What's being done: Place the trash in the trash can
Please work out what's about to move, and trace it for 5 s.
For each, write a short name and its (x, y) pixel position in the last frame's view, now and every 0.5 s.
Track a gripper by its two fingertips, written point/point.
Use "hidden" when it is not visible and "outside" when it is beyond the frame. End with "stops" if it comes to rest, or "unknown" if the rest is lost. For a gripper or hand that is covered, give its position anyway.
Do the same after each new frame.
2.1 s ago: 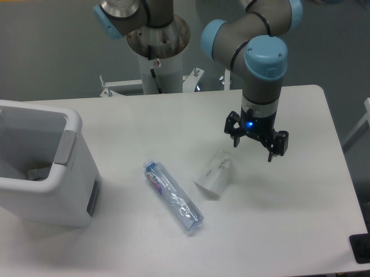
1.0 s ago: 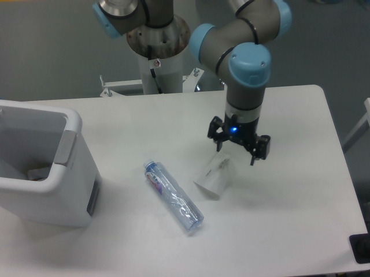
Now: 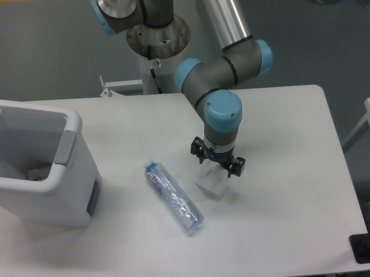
white paper wrapper: (214, 174) (211, 176) (211, 178) (214, 181) (208, 190) (173, 194) (111, 178) (44, 150) (33, 158) (31, 167) (31, 167)
gripper: (229, 175)/(203, 162) (220, 172)/(210, 167) (215, 168)/(215, 168) (220, 169)/(220, 169) (217, 176)/(217, 176) (183, 184)/(183, 184) (124, 160)/(124, 160) (54, 131)/(54, 131) (51, 134)/(8, 110) (84, 155)/(41, 134) (206, 188)/(165, 180)

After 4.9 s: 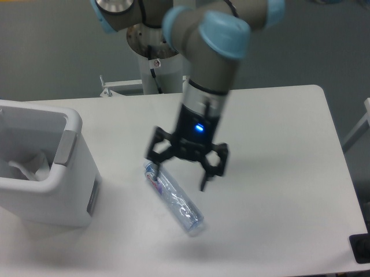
clear plastic bottle: (173, 197) (173, 197) (173, 197) (173, 197) (173, 197) (173, 197) (178, 195) (187, 191) (189, 192) (188, 197) (165, 196)
gripper: (199, 186)/(157, 176) (233, 200)/(196, 198) (227, 202)/(192, 200) (221, 201)/(187, 199) (216, 209)/(183, 212) (211, 214)/(179, 220) (205, 213)/(180, 218) (201, 214)/(184, 217) (203, 219)/(187, 223) (212, 234)/(193, 237) (188, 232)/(165, 231)

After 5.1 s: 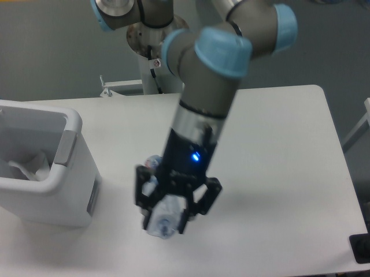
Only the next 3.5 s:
clear plastic bottle: (160, 196) (103, 167) (47, 149) (25, 152) (30, 166) (32, 174) stops
gripper: (176, 230)/(152, 227) (112, 196)/(81, 185) (19, 171)/outside outside outside (100, 200)/(48, 180) (236, 202)/(193, 195) (277, 193)/(237, 191)

